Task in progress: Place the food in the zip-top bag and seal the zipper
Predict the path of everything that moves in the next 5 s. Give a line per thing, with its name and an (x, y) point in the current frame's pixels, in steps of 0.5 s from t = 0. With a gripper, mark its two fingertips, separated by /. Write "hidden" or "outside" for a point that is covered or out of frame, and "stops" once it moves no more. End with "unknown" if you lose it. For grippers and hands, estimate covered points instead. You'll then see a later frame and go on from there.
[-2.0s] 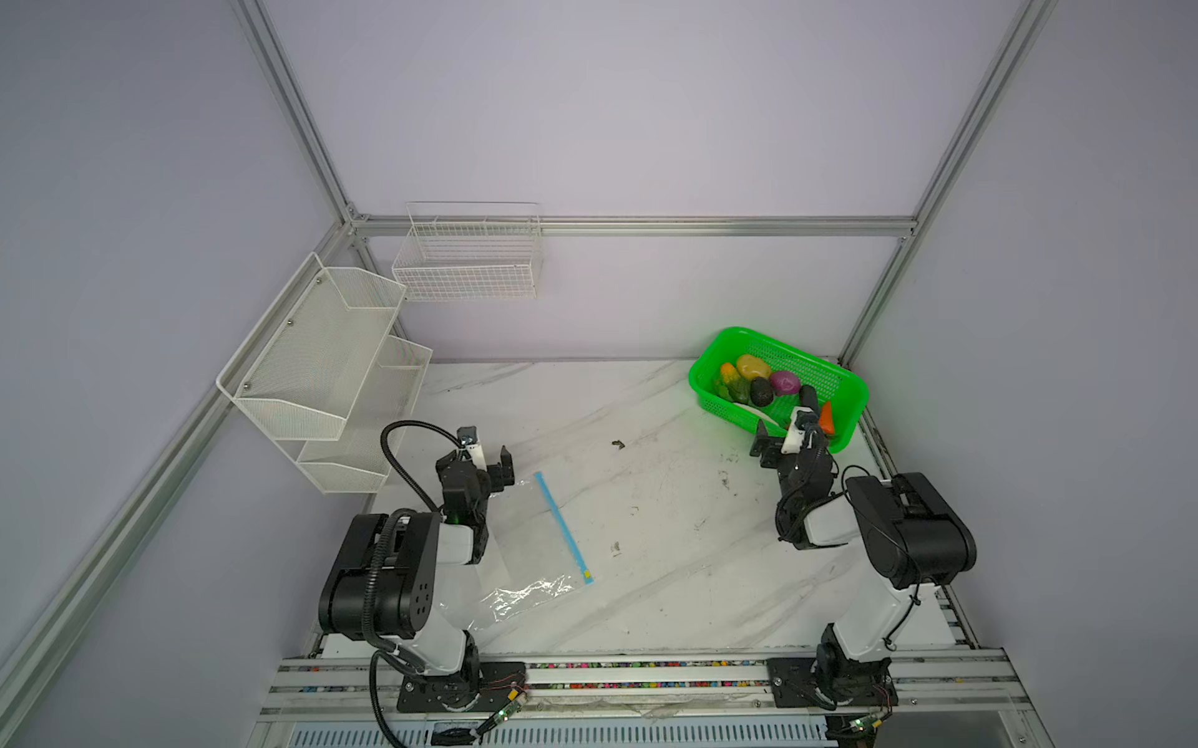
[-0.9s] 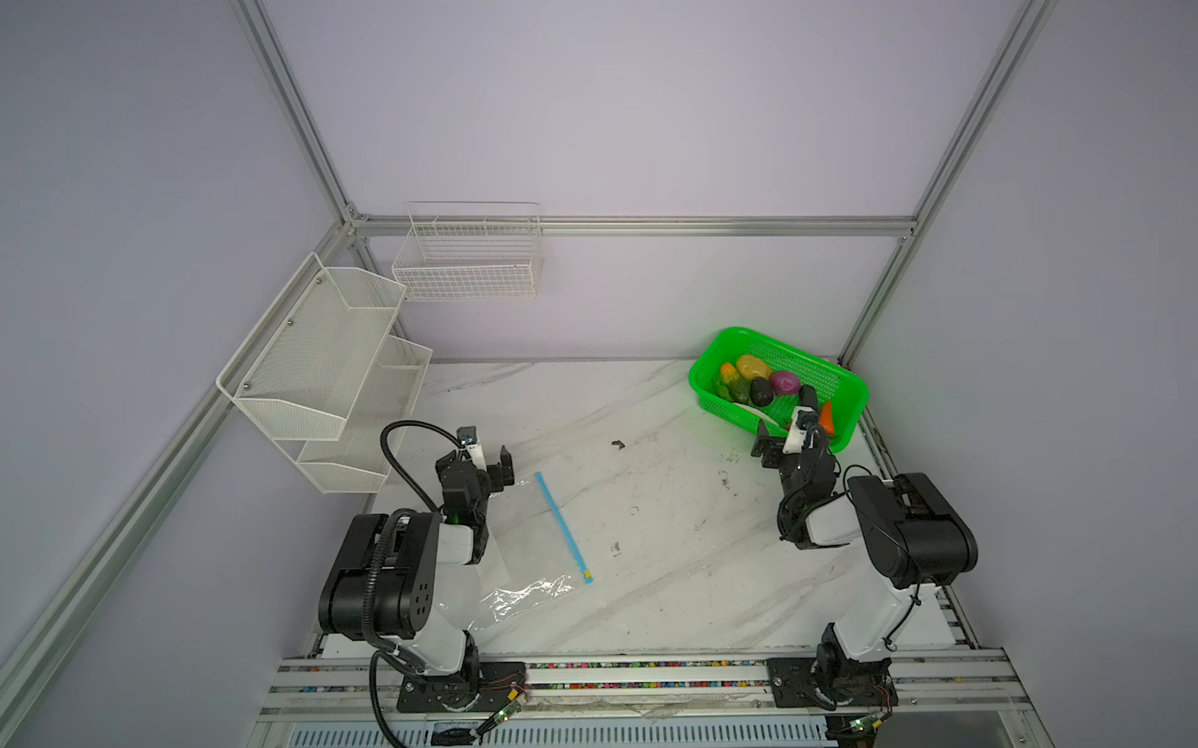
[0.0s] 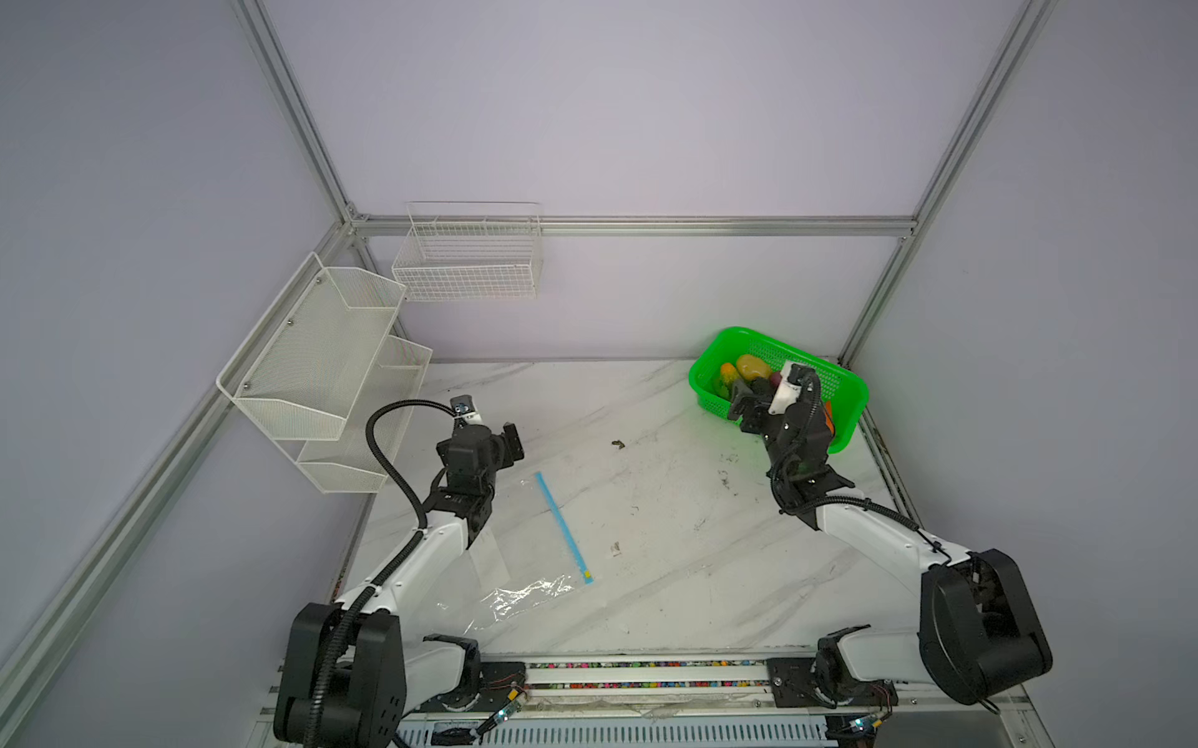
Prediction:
robot's left gripper: (462, 438)/(509, 426) (497, 508)/(539, 490) (506, 532)/(540, 511) (513, 543)/(541, 521) (519, 541)/(546, 519) (526, 532)/(553, 511) (541, 529)/(571, 513) (547, 524)/(572, 513) (555, 531)/(578, 523) (562, 526)/(571, 524) (565, 523)/(568, 523)
robot's right gripper: (737, 383)/(781, 390) (601, 492)/(628, 480) (585, 522)/(599, 513) (570, 546)/(580, 540) (566, 546)/(571, 543) stops

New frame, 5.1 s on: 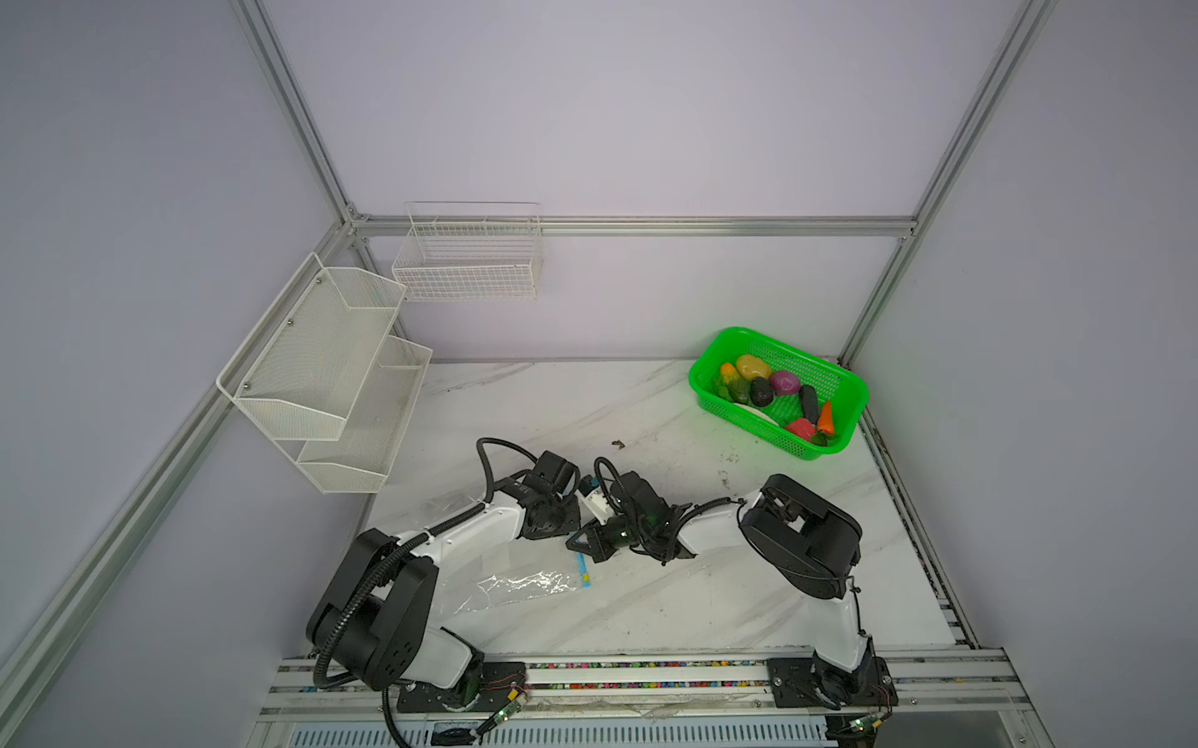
clear zip-top bag with blue zipper: (511, 537) (511, 536) (512, 527) (516, 516) (521, 501) (517, 492) (513, 492) (517, 488) (525, 486) stops
robot's left gripper: (565, 523)/(567, 523) (564, 522)/(565, 522) (568, 508)/(569, 508) (573, 499)/(574, 499) (582, 474)/(583, 474) (571, 475)/(572, 475) (567, 475)/(568, 475) (573, 474)/(574, 474) (586, 469)/(587, 469) (590, 473)/(591, 473) (590, 480)/(590, 480)
robot's right gripper: (567, 546)/(568, 546) (574, 540)/(582, 534) (574, 507)/(586, 502) (580, 506)/(592, 503) (579, 497)/(592, 495) (574, 493)/(587, 492) (569, 494)/(583, 493) (571, 486)/(590, 484) (591, 481)/(612, 479) (643, 425)/(668, 424) (738, 376)/(766, 380)

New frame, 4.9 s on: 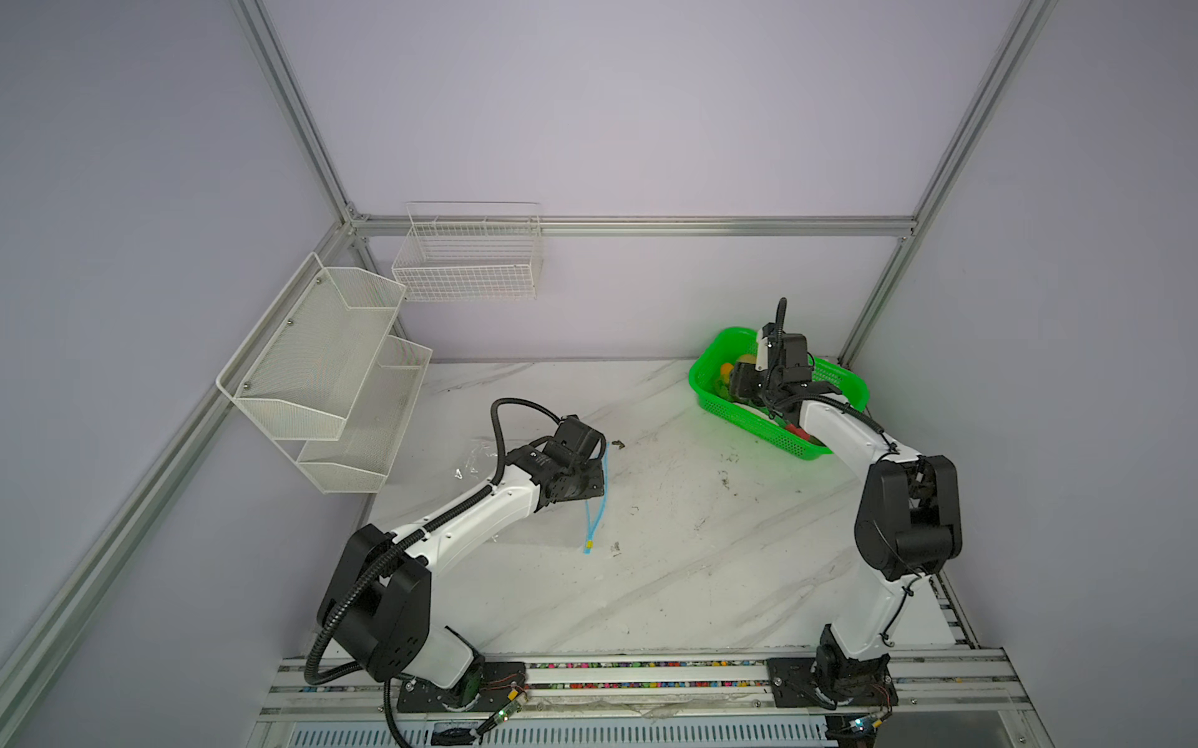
clear zip-top bag with blue zipper: (526, 490) (534, 489) (538, 488) (539, 488) (541, 486) (541, 486) (541, 486) (549, 481) stops
dark round avocado: hidden (760, 391) (758, 391) (754, 391) (755, 389) (759, 382) (760, 383) (697, 435) (658, 463) (638, 466) (630, 462)
robot's left gripper: (588, 483)/(589, 482) (595, 473)/(595, 473) (596, 474)/(597, 474) (598, 475)/(598, 475) (599, 474)/(599, 474) (598, 475)/(598, 475) (598, 474)/(599, 474) (604, 462)/(604, 462) (606, 459)/(606, 458) stops
robot's right gripper: (729, 375)/(757, 378) (748, 378)/(775, 380) (752, 389)/(776, 392) (750, 390)/(774, 392) (750, 389)/(772, 391) (754, 377)/(776, 380) (749, 380)/(771, 384) (682, 433)/(698, 434) (649, 460)/(659, 462) (628, 466)/(638, 469) (622, 460)/(631, 462)

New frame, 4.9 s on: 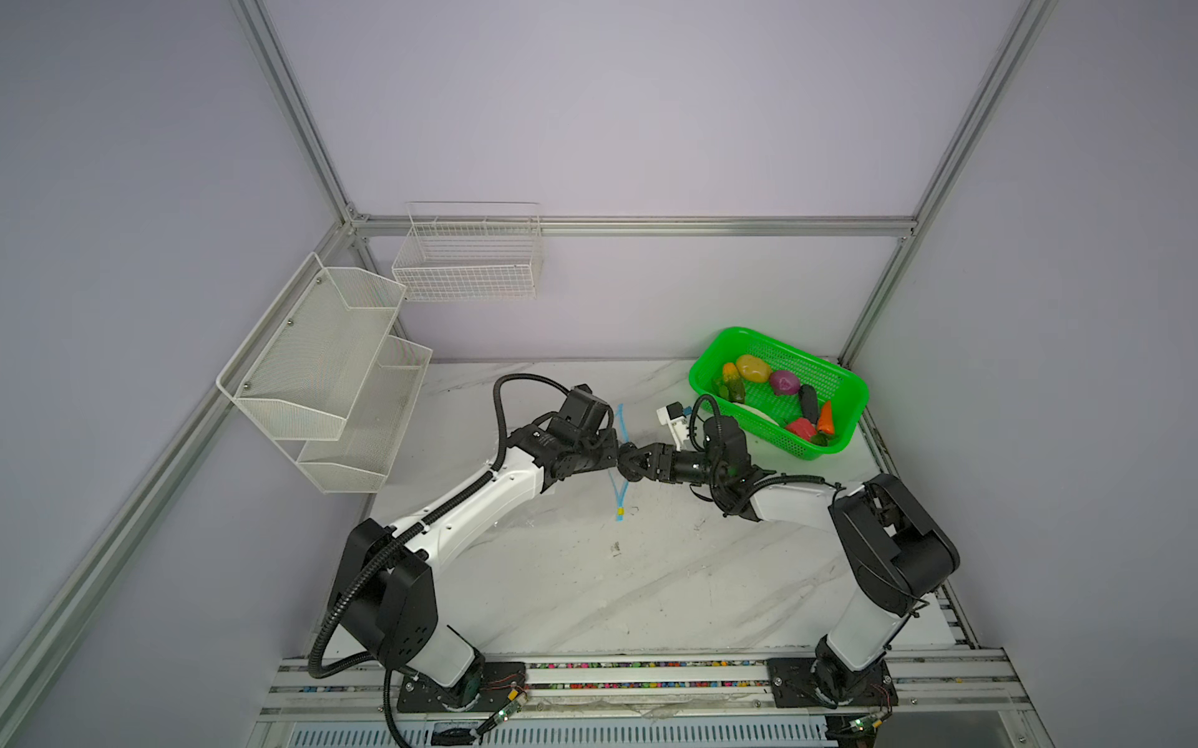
dark round avocado: (631, 462) (627, 464) (623, 466) (623, 469) (623, 469) (599, 488) (588, 485) stops
robot's right gripper: (622, 460)/(631, 462) (615, 462)/(624, 465) (609, 463)/(619, 468) (608, 468)/(623, 471) (609, 468)/(624, 470) (607, 468)/(626, 471) (618, 461)/(638, 464) (711, 386)/(738, 389) (750, 377)/(777, 379) (763, 374)/(792, 374) (770, 380)/(799, 379)

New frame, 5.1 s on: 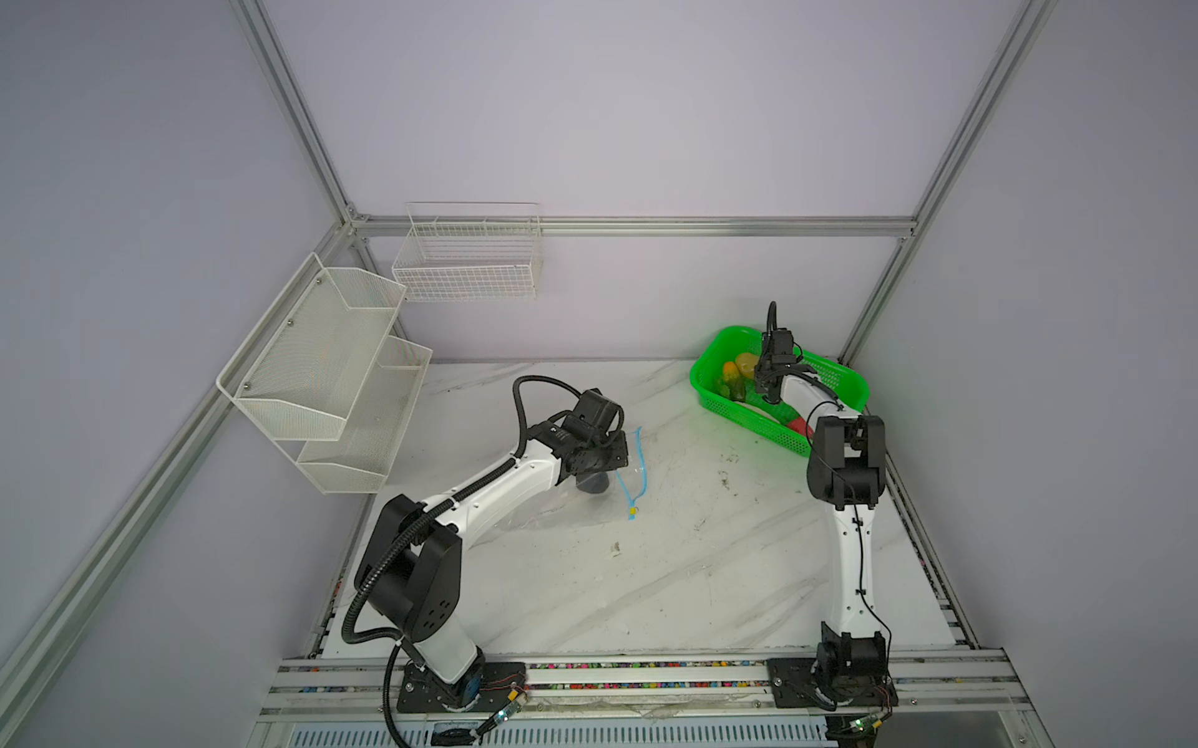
purple onion: hidden hidden hidden hidden (766, 370) (739, 383) (707, 400) (676, 424) (651, 451) (637, 466) (634, 470)
robot's right gripper: (770, 378)/(799, 378) (764, 379)/(798, 378) (764, 370)/(799, 370) (765, 375)/(795, 375) (766, 373)/(798, 374) (761, 373)/(793, 378) (704, 374)/(735, 378) (665, 425)/(690, 426) (643, 452)/(665, 451) (628, 470)/(650, 469) (622, 473)/(646, 472)

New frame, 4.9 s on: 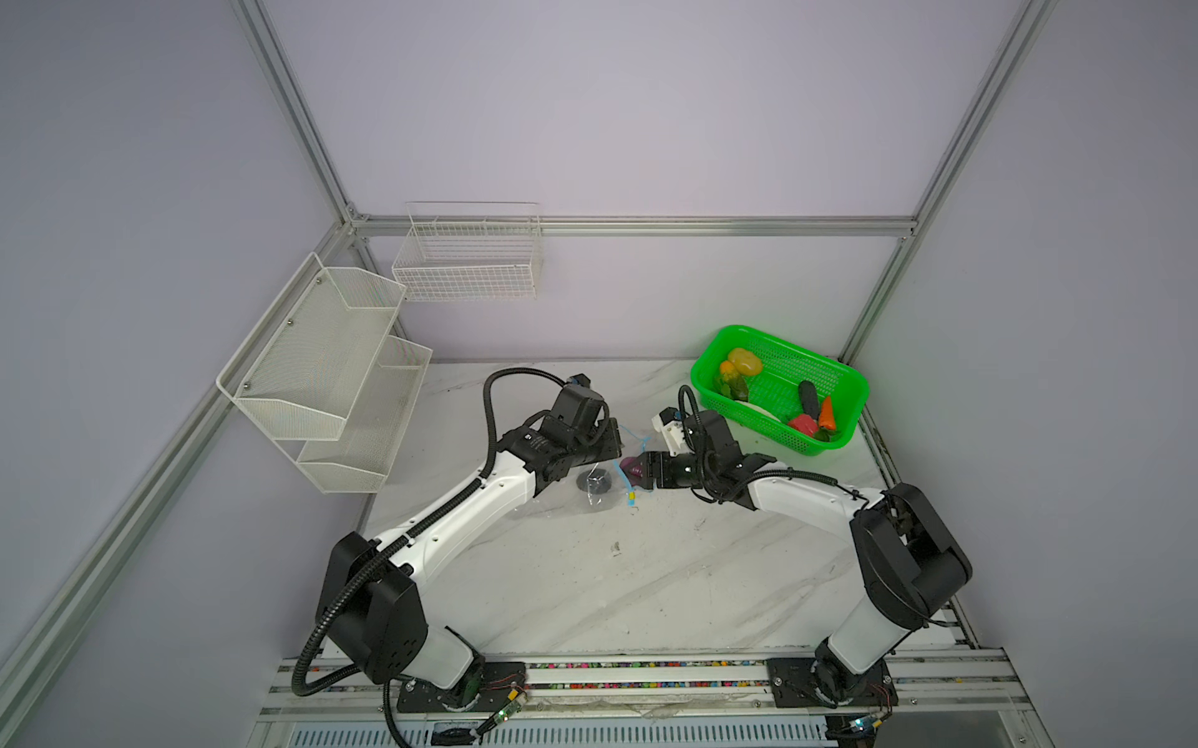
robot's right gripper: (624, 472)/(648, 471) (620, 476)/(644, 475) (619, 477)/(643, 476) (618, 477)/(644, 476) (617, 477)/(645, 475) (619, 466)/(648, 463) (633, 431)/(665, 426) (694, 378)/(732, 378) (731, 360)/(769, 362) (749, 357)/(787, 359) (781, 372)/(816, 375)

